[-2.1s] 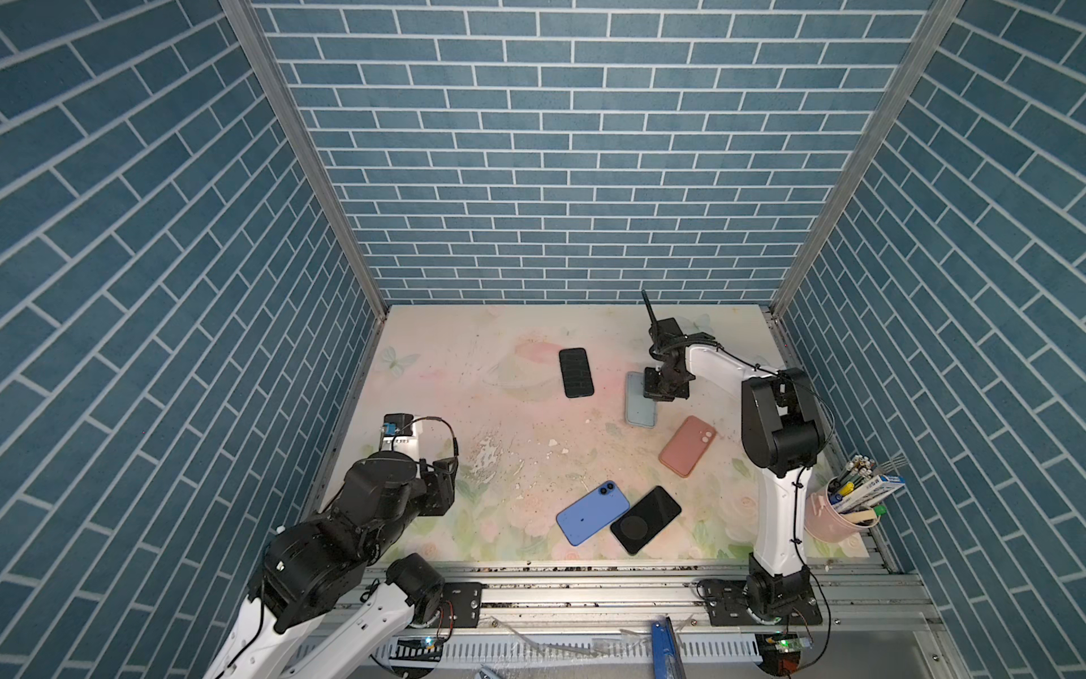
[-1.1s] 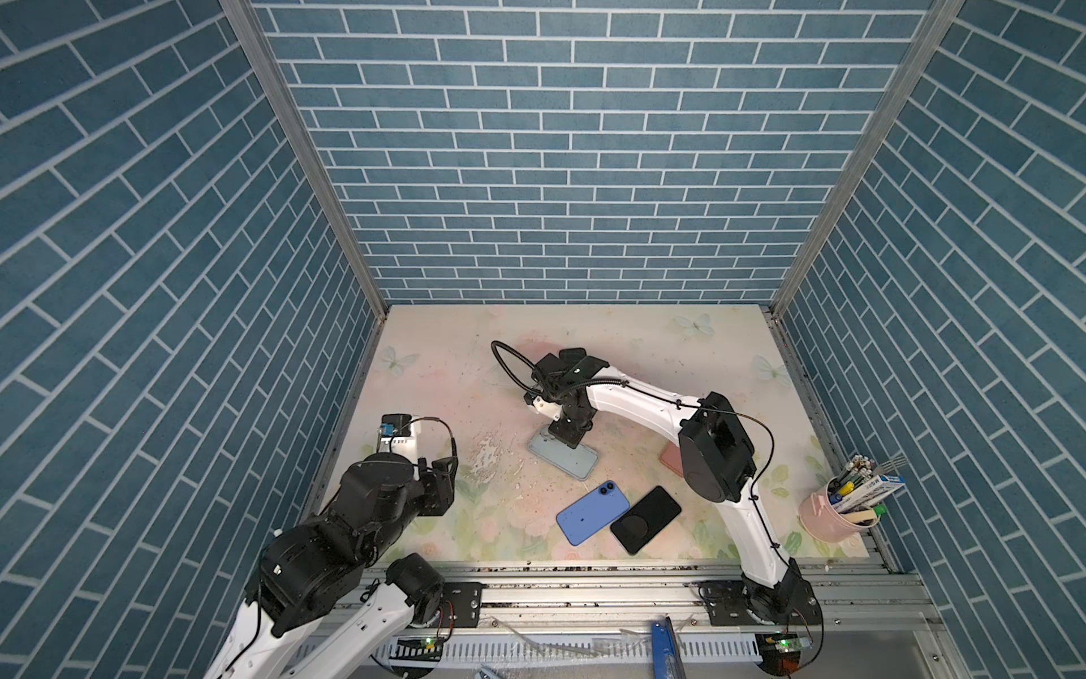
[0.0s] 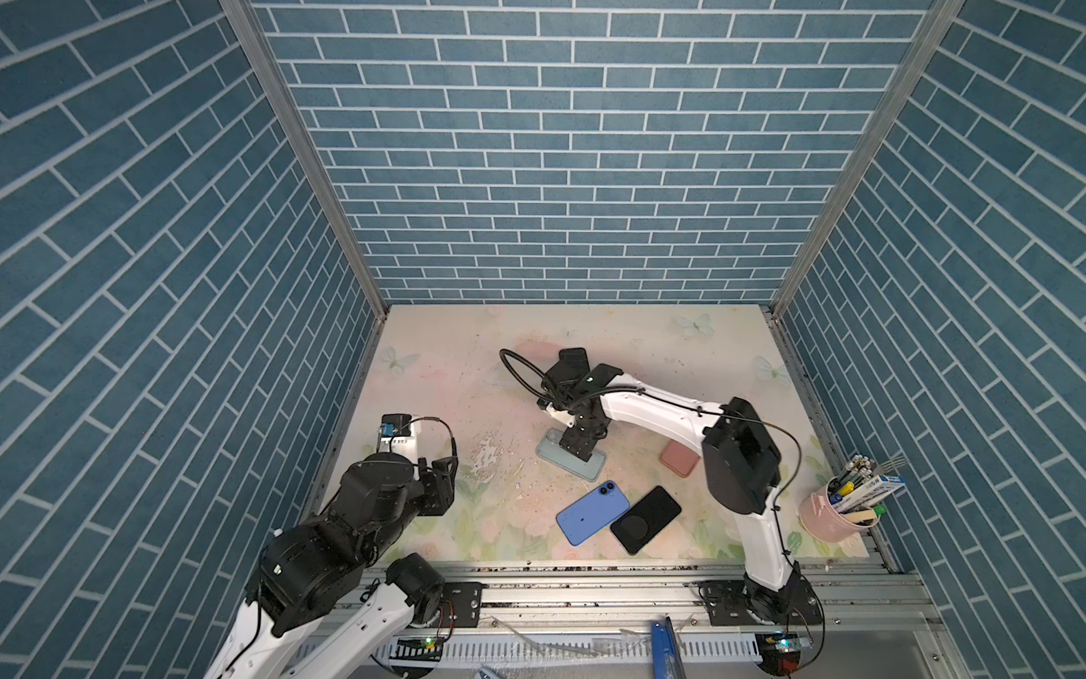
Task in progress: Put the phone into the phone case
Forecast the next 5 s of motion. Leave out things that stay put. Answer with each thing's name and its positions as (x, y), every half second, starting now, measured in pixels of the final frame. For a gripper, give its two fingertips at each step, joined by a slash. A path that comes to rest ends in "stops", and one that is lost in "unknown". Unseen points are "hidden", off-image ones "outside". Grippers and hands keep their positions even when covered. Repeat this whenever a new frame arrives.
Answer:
blue phone: (592, 513) (592, 513) (592, 513) (592, 513) (592, 513) (591, 502) (601, 494) (601, 494) (601, 494) (599, 463) (583, 441)
robot's right gripper: (577, 454)/(593, 424) (588, 493)/(627, 486) (579, 504)/(618, 531) (571, 503)/(604, 532) (573, 505)/(600, 530) (576, 492)/(607, 505) (590, 474)/(624, 470) (580, 484)/(623, 487) (584, 491)/(618, 497) (601, 479)/(632, 484) (563, 438)/(591, 430)

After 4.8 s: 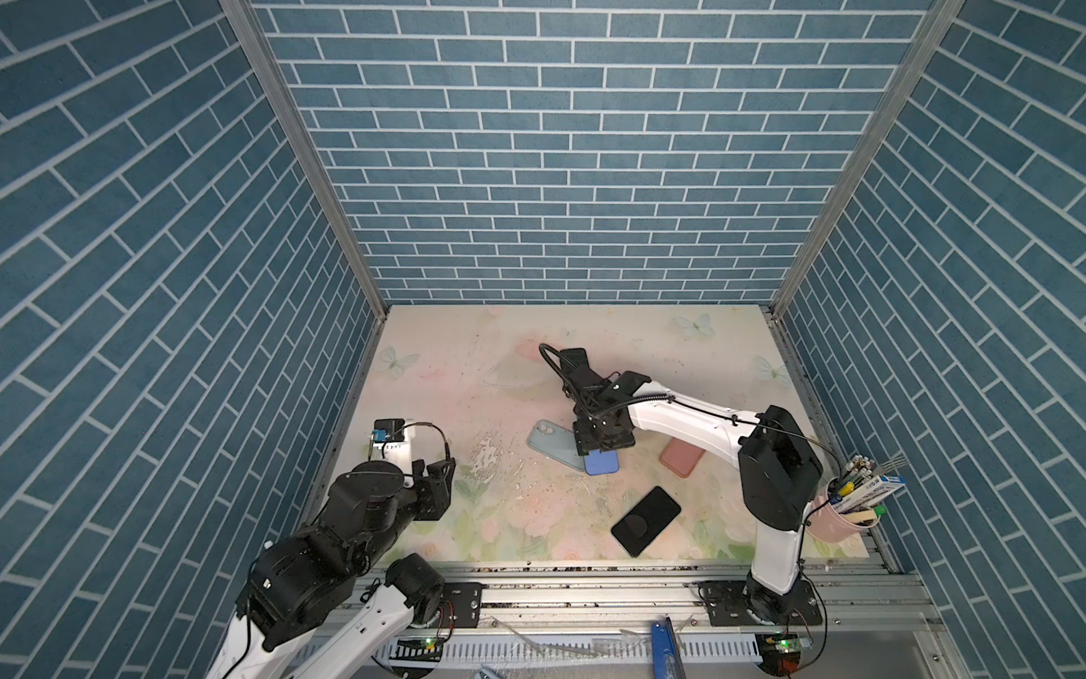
blue phone: (597, 445) (574, 440) (573, 441) (574, 442) (588, 438) (607, 466) (614, 484) (615, 493) (614, 495) stops
robot's left gripper: (426, 462)/(454, 461) (426, 462)/(454, 461) (426, 462)/(454, 461) (426, 462)/(455, 461) (427, 461)/(456, 461) (509, 436)/(524, 455) (596, 475)/(592, 500) (591, 465)/(586, 487) (585, 480)/(583, 485) (571, 477)/(571, 483) (571, 494)/(571, 501)
robot's right gripper: (582, 448)/(612, 443) (556, 449)/(587, 439) (551, 434)/(583, 423) (556, 449)/(588, 437) (572, 448)/(598, 437) (592, 474)/(611, 460) (607, 504)/(622, 486) (597, 508)/(612, 488) (598, 508)/(616, 482) (647, 515)/(651, 469) (637, 497)/(640, 467)

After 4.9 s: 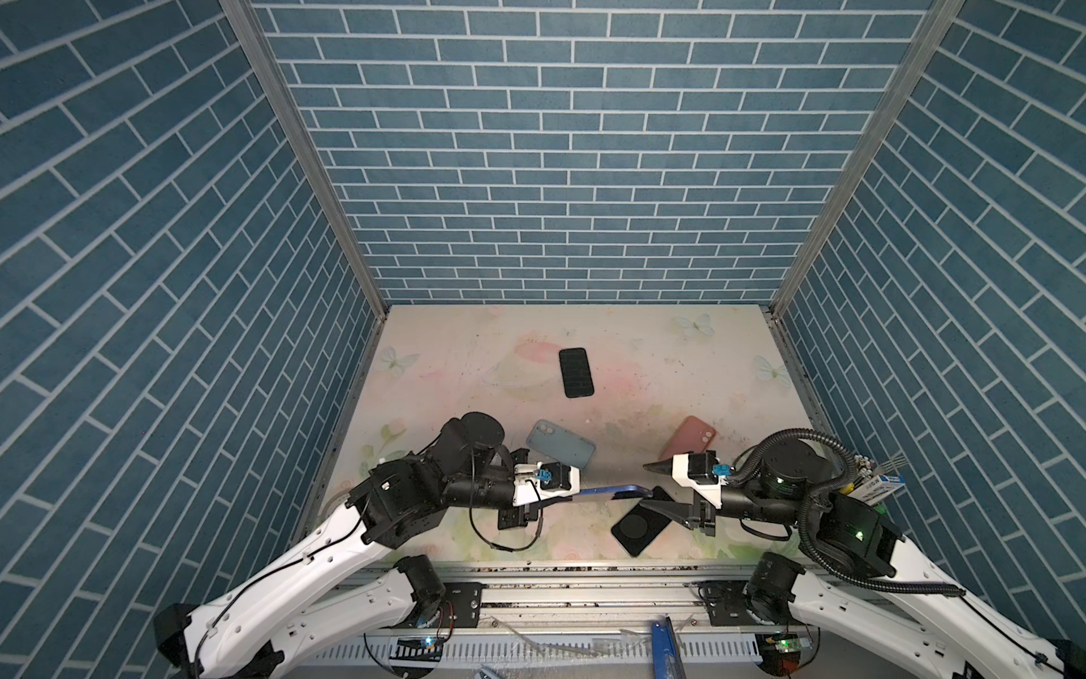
blue phone: (606, 492) (608, 494) (611, 480) (626, 431) (625, 427) (626, 428) (627, 439) (594, 446) (574, 444) (563, 444) (562, 446)
robot's left gripper: (570, 491)/(570, 498) (574, 497)/(574, 504) (574, 463)/(580, 508) (541, 407)/(551, 411) (535, 425)/(540, 426) (534, 454)/(535, 455) (544, 484)/(555, 486) (511, 454)/(531, 447) (523, 455)/(538, 446) (520, 459)/(536, 451) (530, 453)/(543, 445)
robot's right gripper: (639, 500)/(642, 469) (632, 498)/(632, 481) (632, 487)/(633, 483) (639, 425)/(641, 425) (642, 414)/(643, 414) (644, 419)/(646, 419) (645, 432)/(647, 433) (612, 435)/(613, 436) (588, 434)/(589, 435) (584, 438)/(585, 439) (574, 436)/(575, 437)

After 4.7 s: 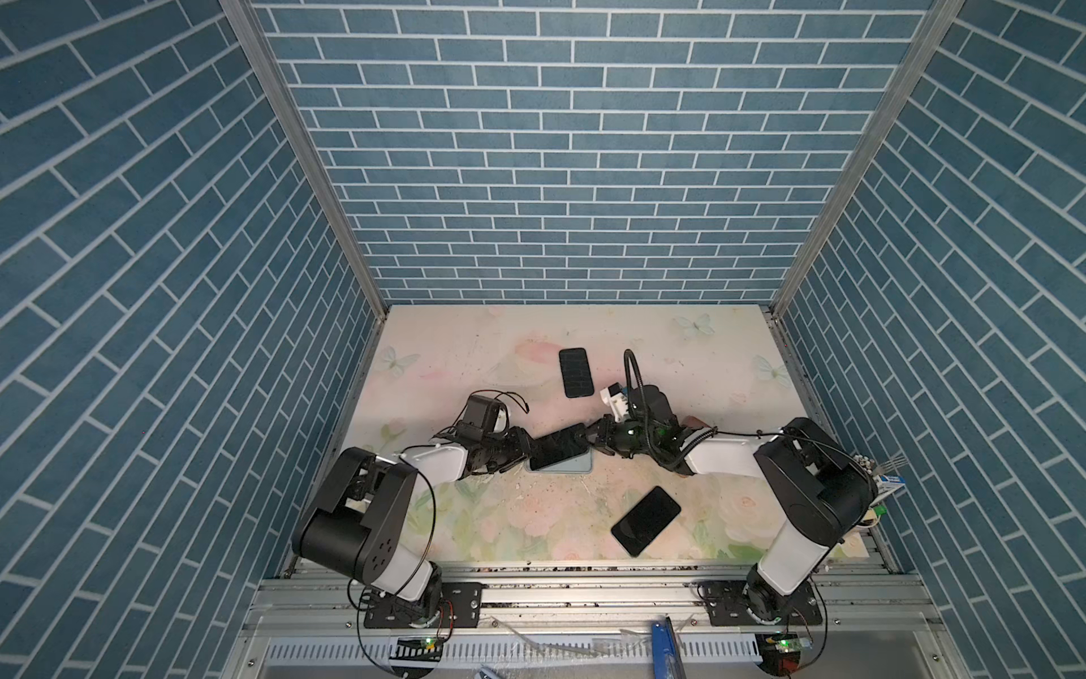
light blue phone case: (560, 457) (566, 454) (577, 455) (585, 463) stops
blue phone: (558, 446) (564, 445) (576, 449) (585, 459) stops
robot's left gripper: (526, 455)/(540, 447) (533, 452)/(548, 445) (549, 459)/(563, 453) (550, 468)/(564, 462) (542, 470)/(556, 469) (548, 471)/(562, 471) stops
robot's right gripper: (575, 437)/(577, 438) (578, 437)/(579, 438) (593, 449)/(598, 453) (604, 451)/(615, 453) (613, 453)/(623, 455) (607, 463)/(615, 465) stops

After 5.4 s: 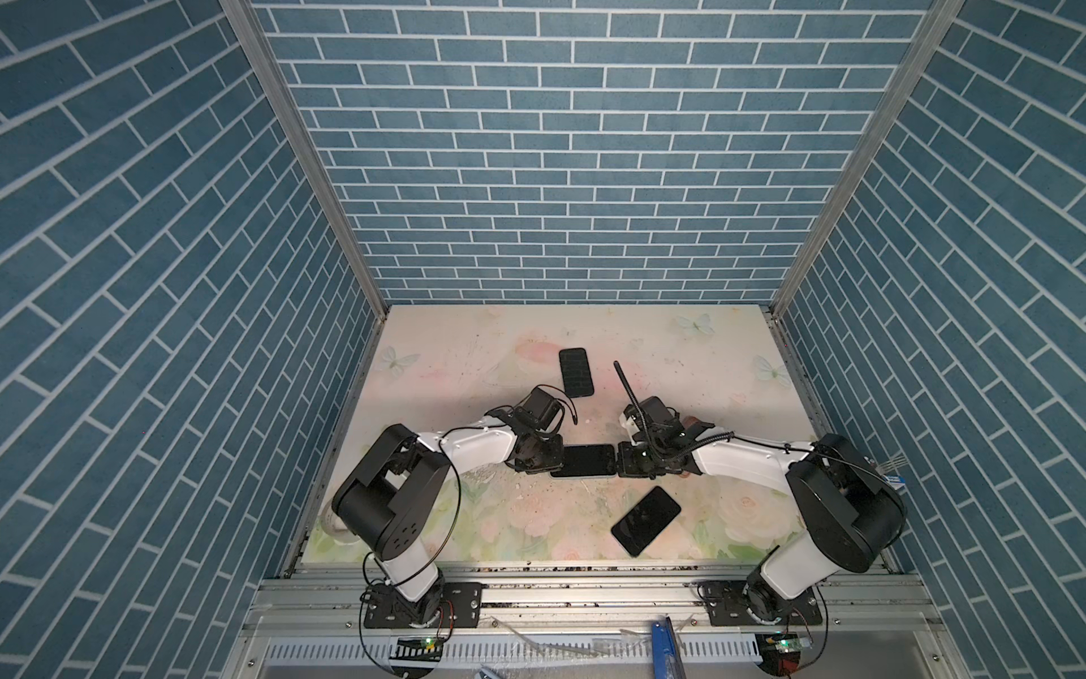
robot's left gripper: (551, 465)/(563, 464) (551, 466)/(564, 466) (561, 484)/(573, 483) (572, 472)/(584, 471) (579, 488)/(591, 487) (579, 489)/(591, 487) (579, 489)/(591, 487) (563, 484)/(576, 483) (445, 442)/(493, 433) (387, 469)/(440, 461) (392, 468)/(446, 461)
robot's right gripper: (615, 469)/(615, 469) (613, 423)/(616, 423) (606, 441)/(607, 441) (611, 466)/(616, 466) (608, 477)/(612, 477) (611, 482)/(613, 482) (610, 484)/(611, 484) (609, 475)/(620, 470) (610, 447)/(638, 442) (582, 488)/(603, 483) (585, 484)/(602, 479)

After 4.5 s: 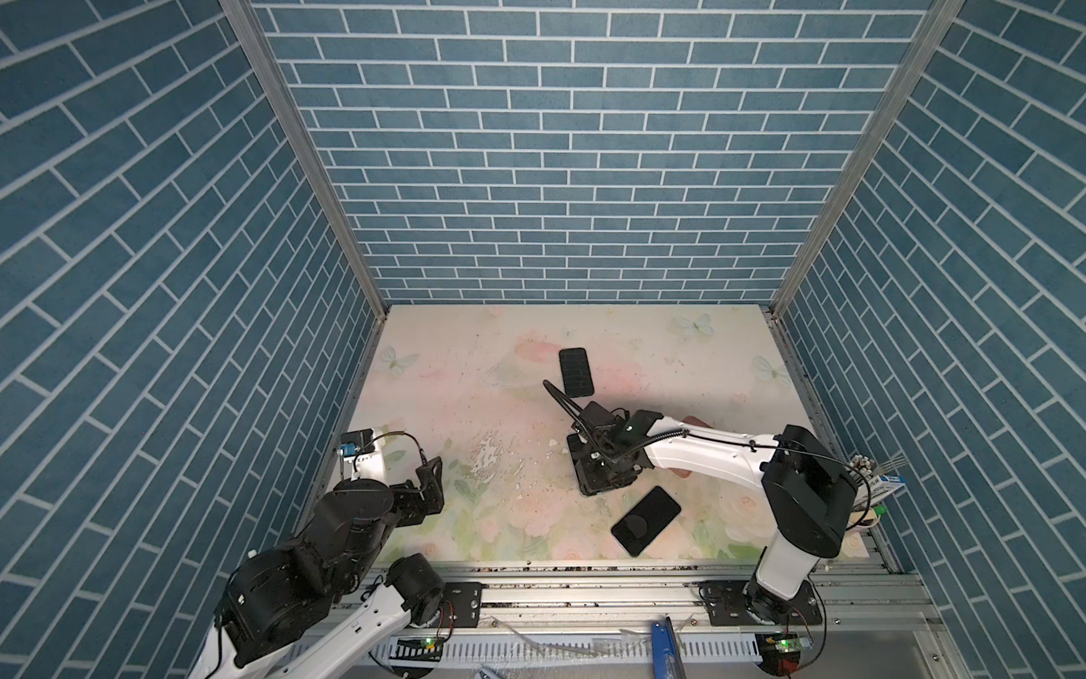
light blue phone case: (589, 462) (589, 462) (591, 463) (592, 463) (598, 446) (612, 403) (620, 384) stops
pink phone case: (687, 445) (687, 445) (687, 445) (687, 445) (687, 445) (687, 445) (687, 445) (687, 445) (679, 444) (636, 438) (602, 445)
blue phone: (589, 462) (589, 462) (591, 462) (592, 462) (598, 444) (612, 401) (620, 383) stops
robot's right gripper: (582, 488)/(603, 483) (585, 484)/(602, 479) (567, 443)/(591, 438) (578, 473)/(615, 460) (582, 474)/(615, 467) (608, 422)/(635, 421) (614, 403)/(645, 400) (669, 459)/(698, 458) (685, 459)/(691, 460) (666, 454)/(667, 454) (624, 450)/(624, 449)

